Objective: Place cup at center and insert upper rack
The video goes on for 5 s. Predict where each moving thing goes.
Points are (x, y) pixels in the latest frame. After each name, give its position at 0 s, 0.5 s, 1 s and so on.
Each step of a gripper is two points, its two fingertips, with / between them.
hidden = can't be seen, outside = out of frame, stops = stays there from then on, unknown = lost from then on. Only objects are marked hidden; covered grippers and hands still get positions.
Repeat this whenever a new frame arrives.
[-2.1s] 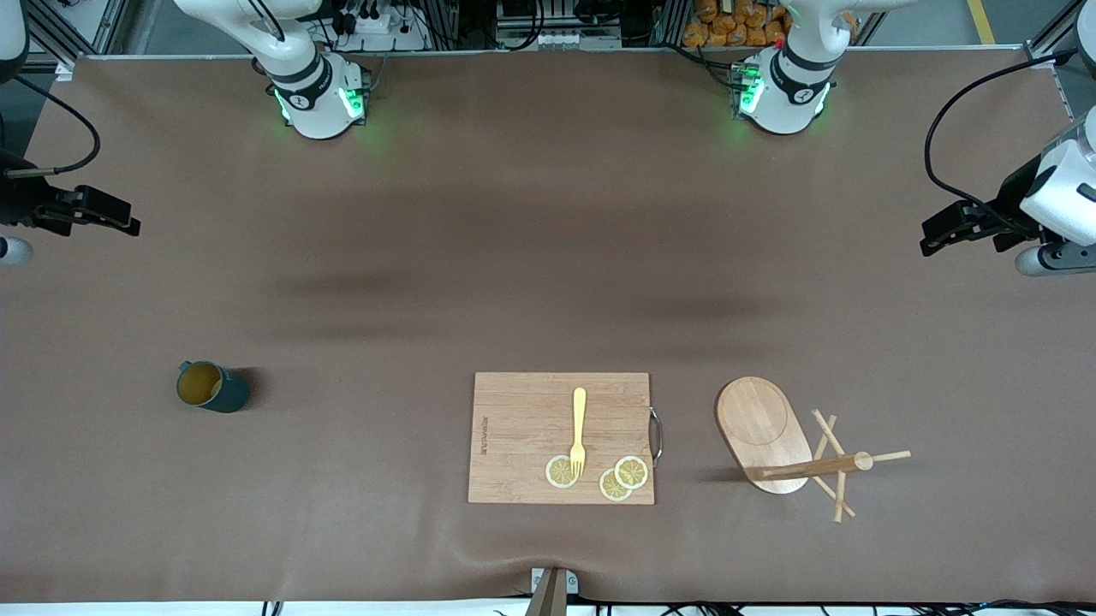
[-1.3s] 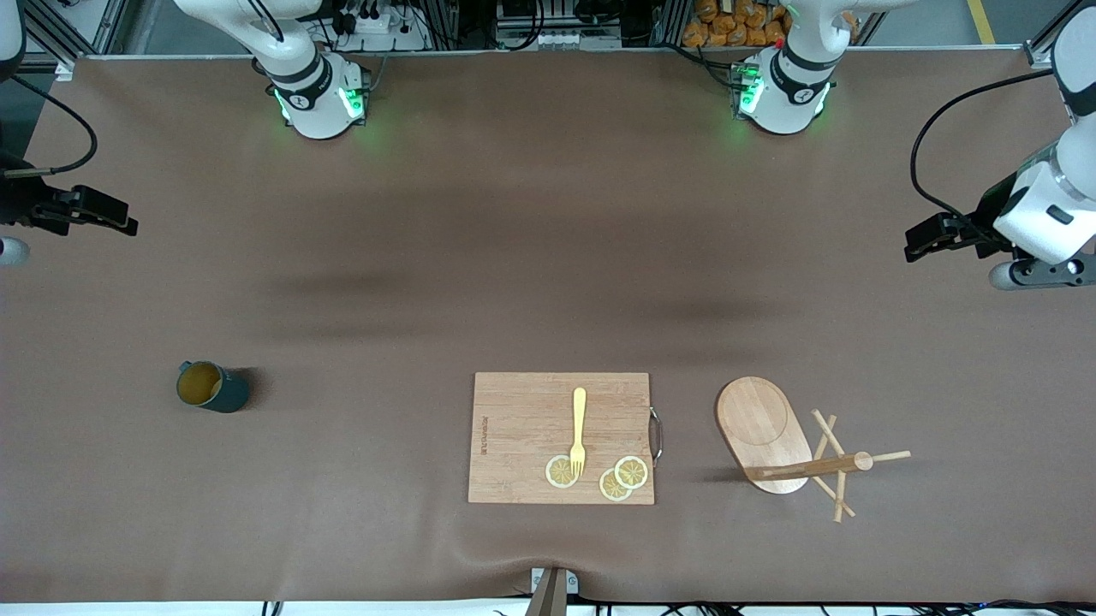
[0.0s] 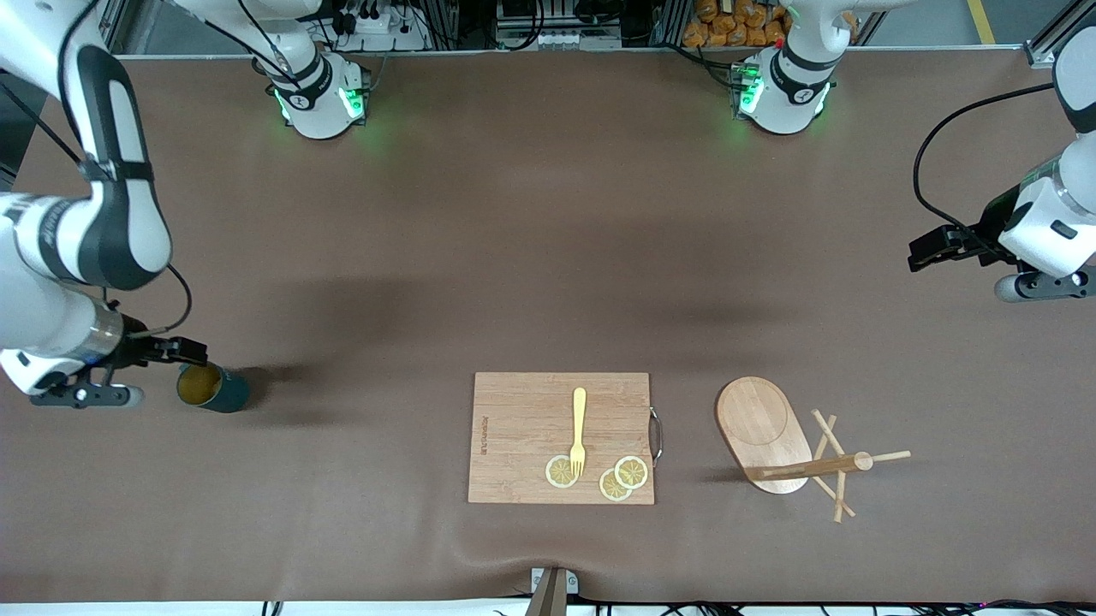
dark teal cup: (212, 387) (212, 387) (212, 387) (213, 387) (216, 390) (233, 395) (295, 393) (380, 373) (482, 325) (546, 266) (571, 225)
robot's right gripper: (145, 359)/(200, 359) (174, 384)/(225, 384) (192, 390)/(241, 389) (206, 389)/(239, 388) (224, 389)/(226, 388) (239, 391)/(241, 391) (300, 392)/(302, 392) (388, 369)/(390, 368) (489, 315)/(491, 314) (553, 257)/(555, 257) (590, 210)/(592, 210)

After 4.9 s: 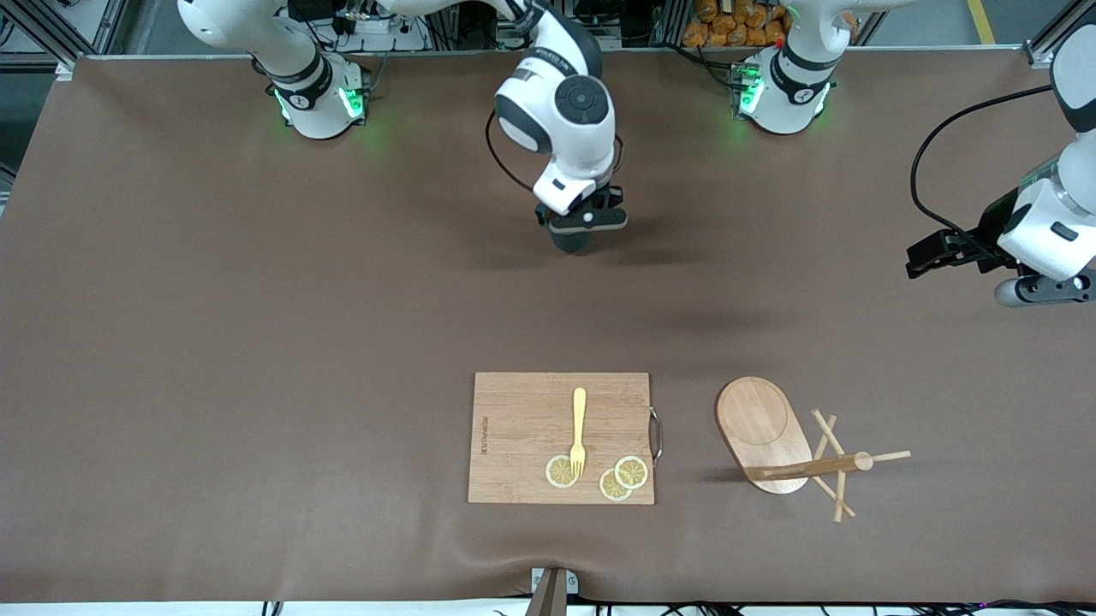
robot's left gripper: (911, 273)/(976, 268) (903, 277)/(967, 271) (901, 278)/(964, 271) (896, 278)/(959, 271) (896, 278)/(959, 271) (902, 279)/(966, 271) (898, 272)/(962, 260) (885, 268)/(949, 255) (871, 266)/(934, 252) (858, 265)/(921, 250) (786, 252)/(842, 225)
robot's right gripper: (586, 216)/(588, 216) (589, 209)/(591, 209) (589, 210)/(595, 210) (582, 210)/(604, 209) (560, 217)/(608, 218) (456, 224)/(513, 230) (250, 245)/(315, 252) (88, 268)/(155, 270) (62, 268)/(127, 274) stops

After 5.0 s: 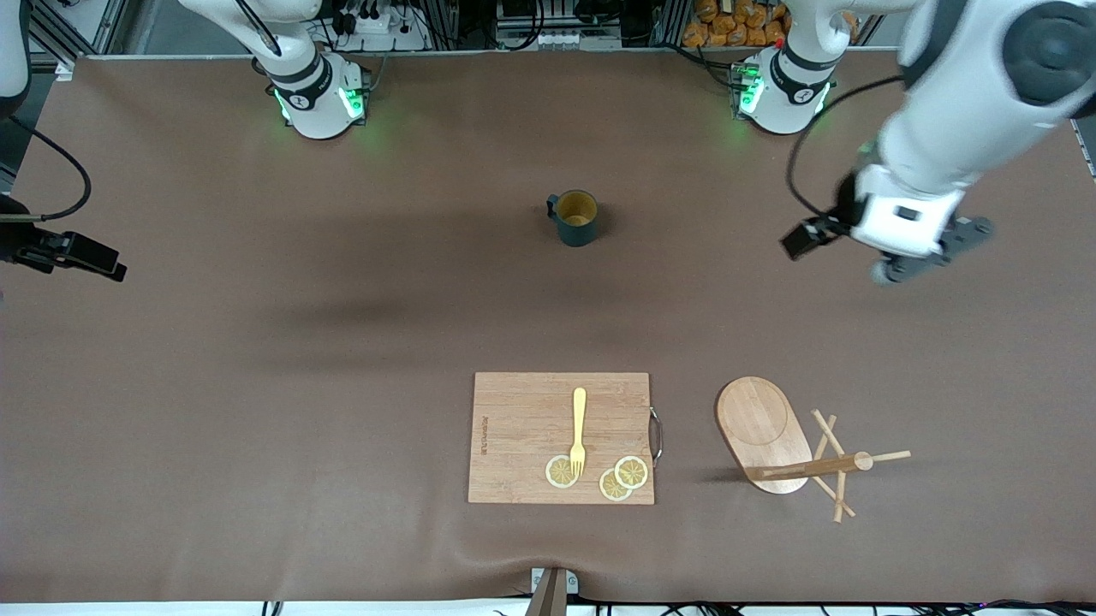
robot's left gripper: (795, 255)/(852, 228) (663, 202)/(710, 164) (575, 150)/(610, 108) (536, 149)/(563, 112) (530, 178)/(556, 143) (537, 203)/(560, 169) (540, 216)/(562, 182) (540, 216)/(561, 183) (549, 216)/(561, 196) (552, 211)/(557, 204) (539, 219)/(544, 210)

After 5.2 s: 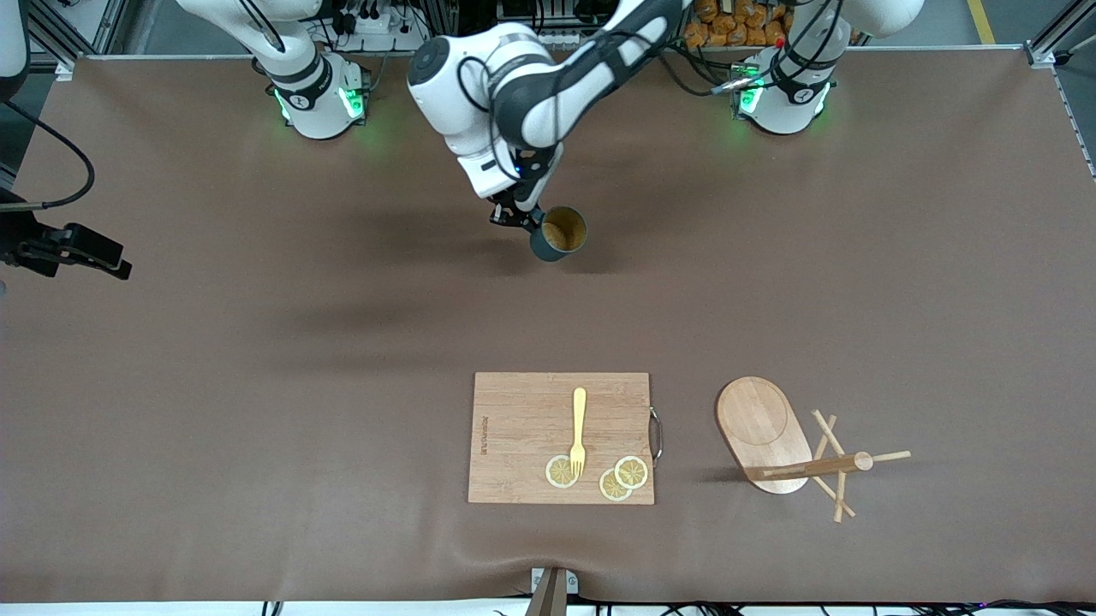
dark teal cup: (557, 234) (572, 249) (627, 288) (678, 314) (723, 336) (769, 358) (781, 367) (790, 374) (794, 384) (797, 399) (808, 408)
robot's left gripper: (531, 222)/(536, 213) (549, 233)/(555, 224) (615, 269)/(623, 260) (685, 300)/(693, 292) (752, 332)/(756, 324) (789, 344)/(792, 337) (815, 349)/(817, 344) (817, 355)/(819, 351) (810, 364)/(812, 359) (821, 379)/(821, 375) (828, 390)/(827, 385)

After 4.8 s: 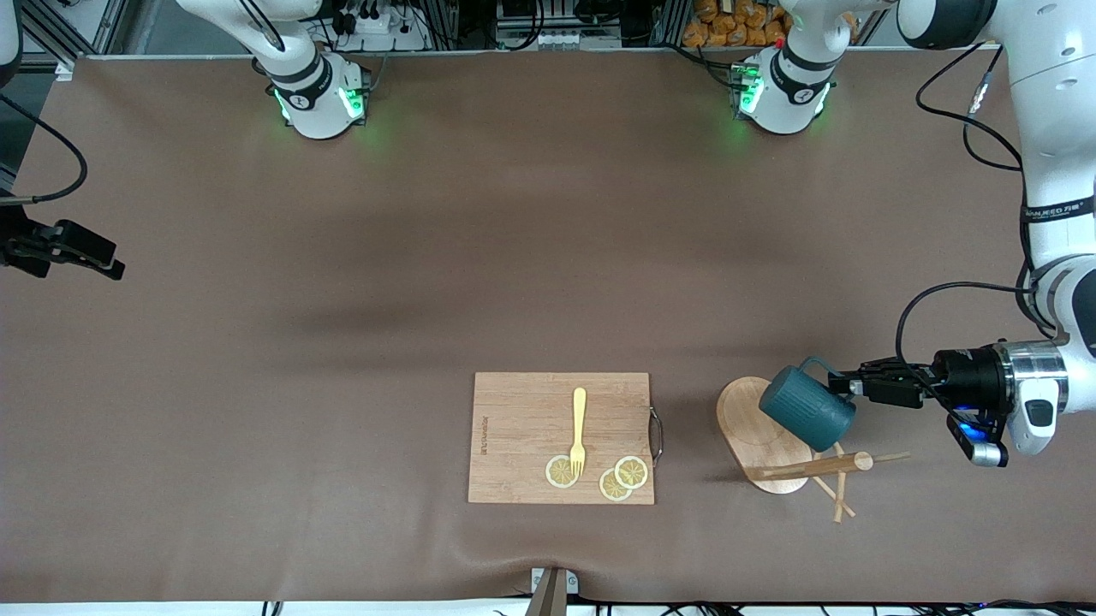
robot's left gripper: (829, 386)/(828, 381) (825, 394)/(823, 389) (837, 398)/(834, 393) (838, 404)/(832, 394) (853, 411)/(837, 390) (858, 407)/(841, 388) (867, 403)/(849, 385) (881, 380)/(874, 366) (918, 340)/(934, 333) (926, 309)/(981, 308) (906, 289)/(978, 288)

